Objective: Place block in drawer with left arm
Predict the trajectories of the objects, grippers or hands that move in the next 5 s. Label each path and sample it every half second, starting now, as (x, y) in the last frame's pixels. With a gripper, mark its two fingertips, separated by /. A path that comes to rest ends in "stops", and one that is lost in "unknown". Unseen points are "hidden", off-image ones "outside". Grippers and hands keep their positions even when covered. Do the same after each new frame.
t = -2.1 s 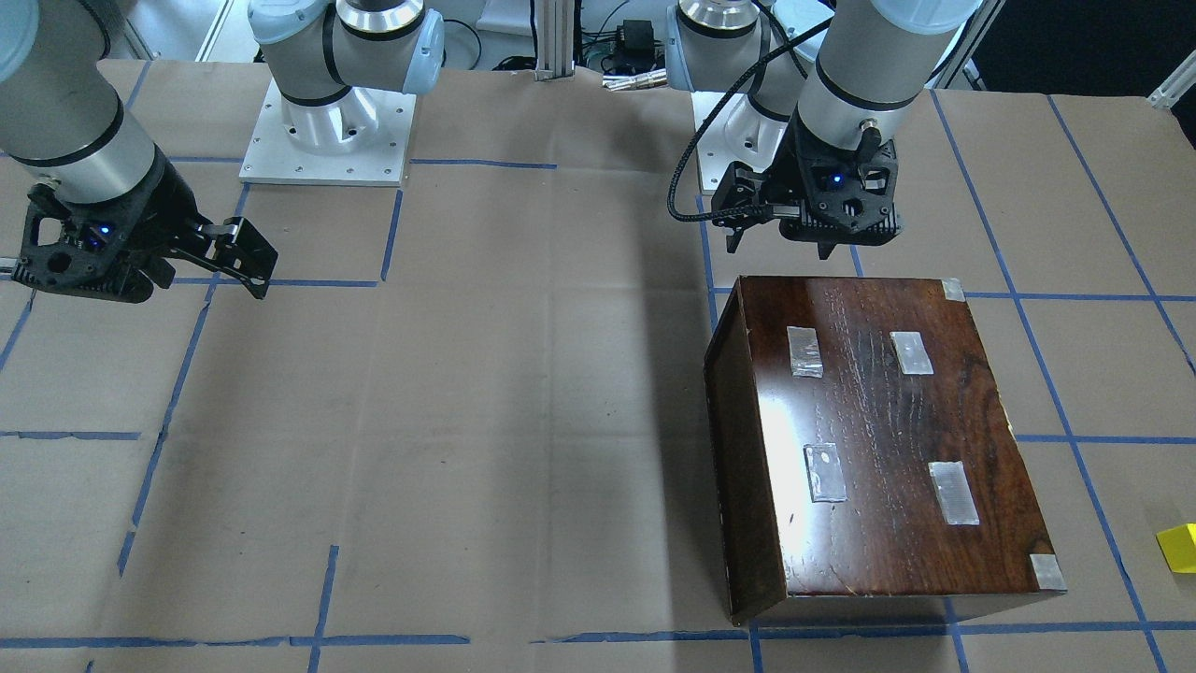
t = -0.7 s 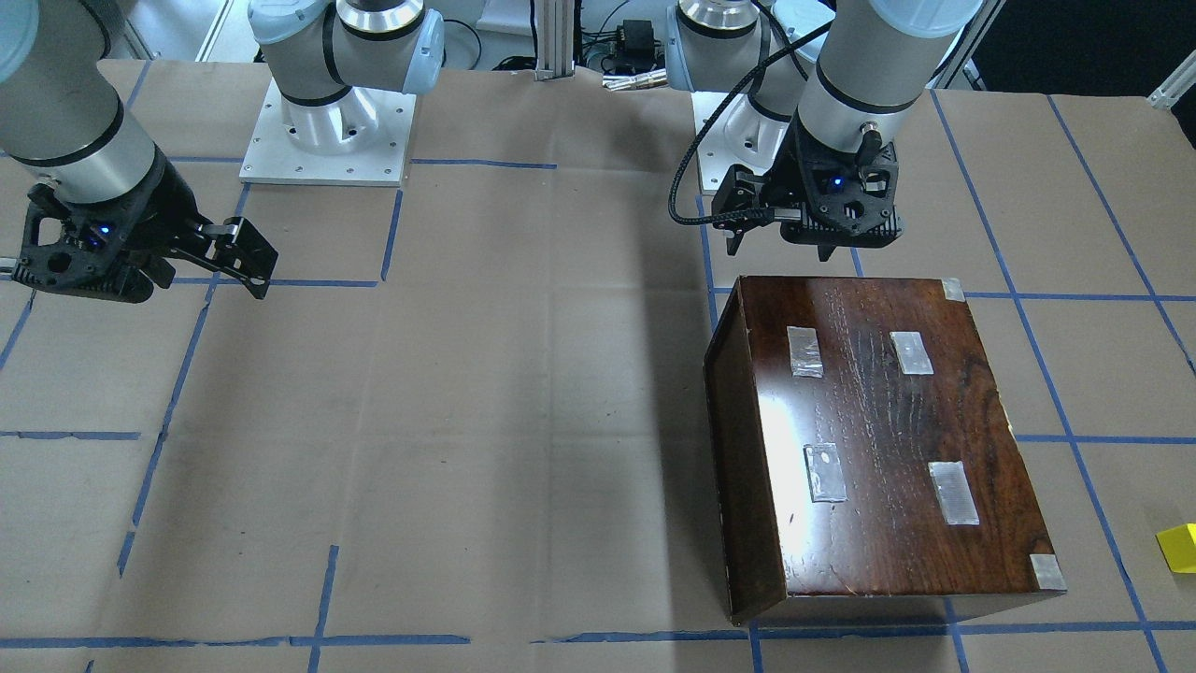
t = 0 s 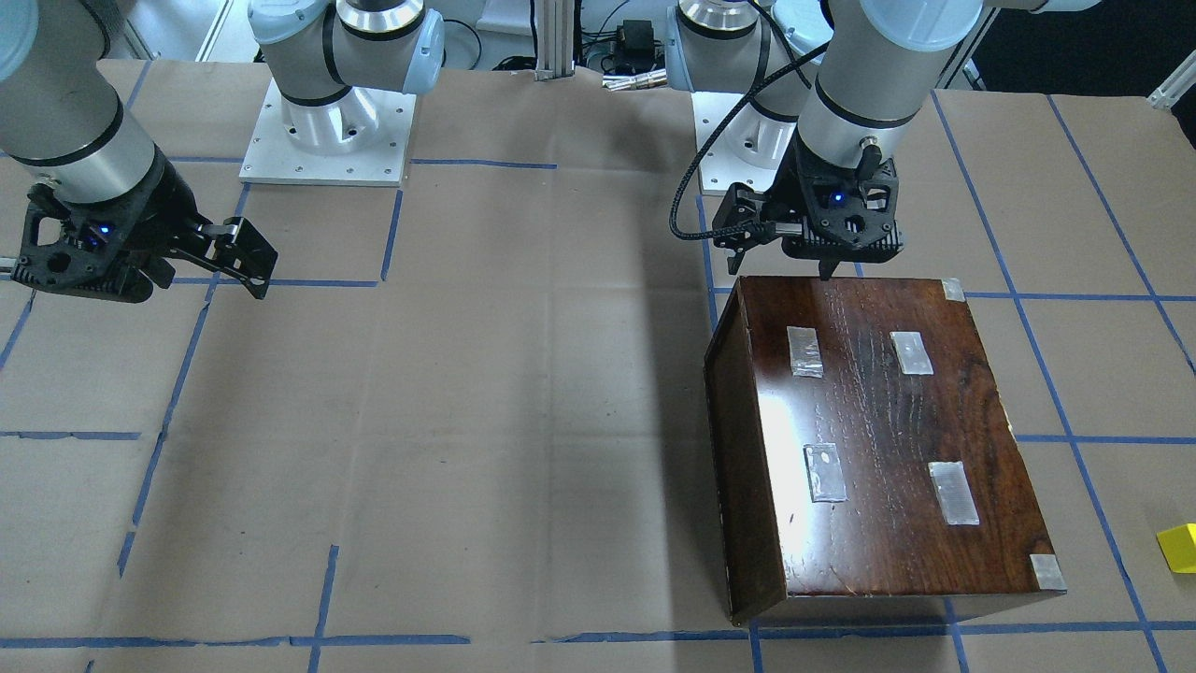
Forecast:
robot's left gripper: (817, 274)/(733, 268) (821, 276)/(737, 271) (882, 287)/(797, 282) (1006, 311)/(923, 303) (1086, 369)/(1010, 361) (1059, 425)/(995, 415) (1051, 440)/(993, 430) (1050, 441)/(993, 432) (1042, 447)/(988, 437) (1046, 444)/(994, 437) (1062, 440)/(1008, 431)

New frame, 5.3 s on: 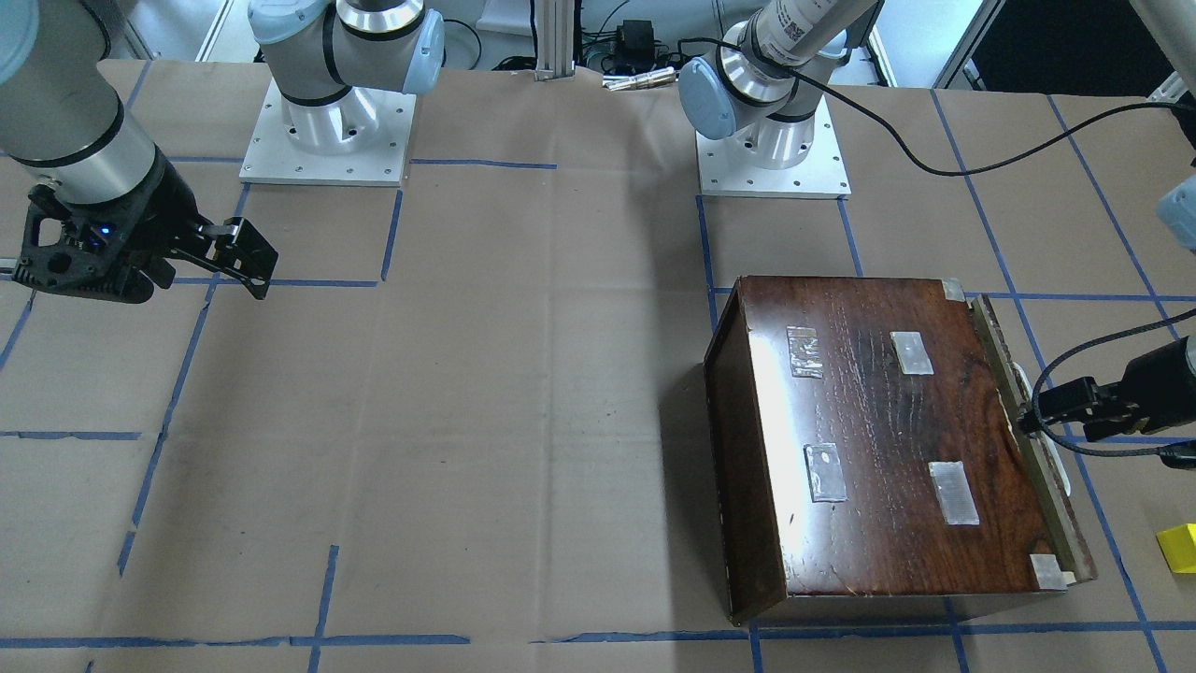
light wooden drawer: (964, 443) (988, 443) (1006, 443) (1013, 443) stops
robot's left gripper: (1090, 433)/(1031, 424) (1121, 424)/(1059, 413) (1143, 414)/(1080, 403) (1154, 409)/(1092, 398) (1170, 416)/(1106, 404) (1180, 417)/(1115, 405) (1192, 421)/(1125, 409) outside/(1166, 453) outside/(1193, 510) outside/(1180, 551) outside/(1167, 557)

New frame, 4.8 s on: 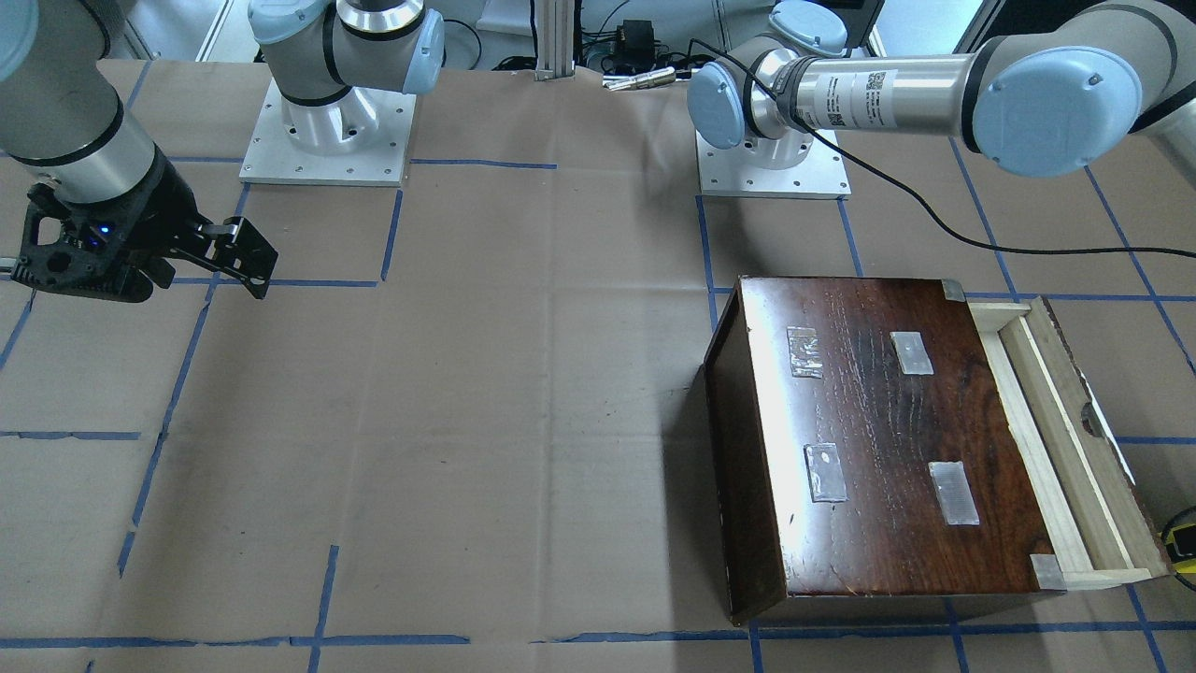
yellow block: (1181, 548) hidden hidden hidden (1091, 390) (1073, 398) (1055, 405) (1041, 412) (1032, 418) stops
robot's left gripper: outside/(1167, 557) outside/(1181, 558) outside (1186, 407)/(1139, 399) (1083, 408)/(1041, 401) (1063, 419)/(1022, 411) (1053, 423)/(1012, 416) (1055, 423)/(1009, 414) (1072, 419)/(1017, 409) (1083, 374)/(1009, 366) (925, 297)/(840, 293)

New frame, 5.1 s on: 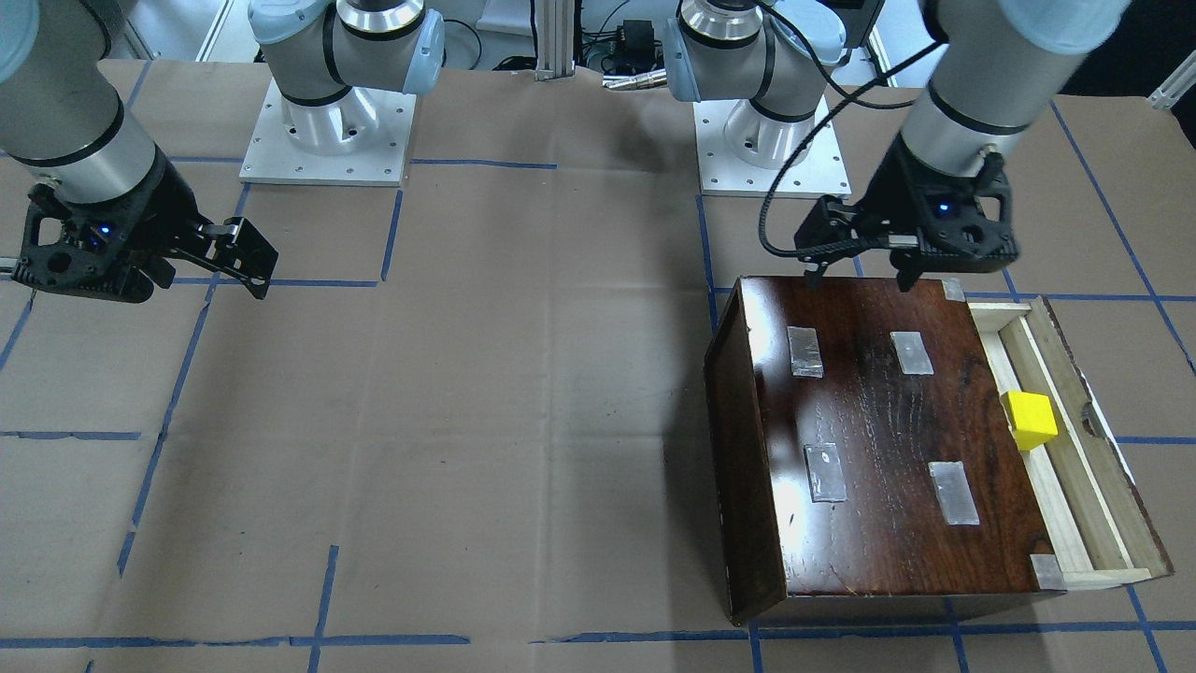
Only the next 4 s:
robot's left gripper: (901, 288)/(817, 285) (833, 260)/(748, 260) (831, 250)/(744, 250) (827, 252)/(740, 250) (825, 254)/(739, 253) (822, 256)/(737, 255) (827, 256)/(741, 256) (830, 249)/(744, 248) (842, 243)/(754, 244)

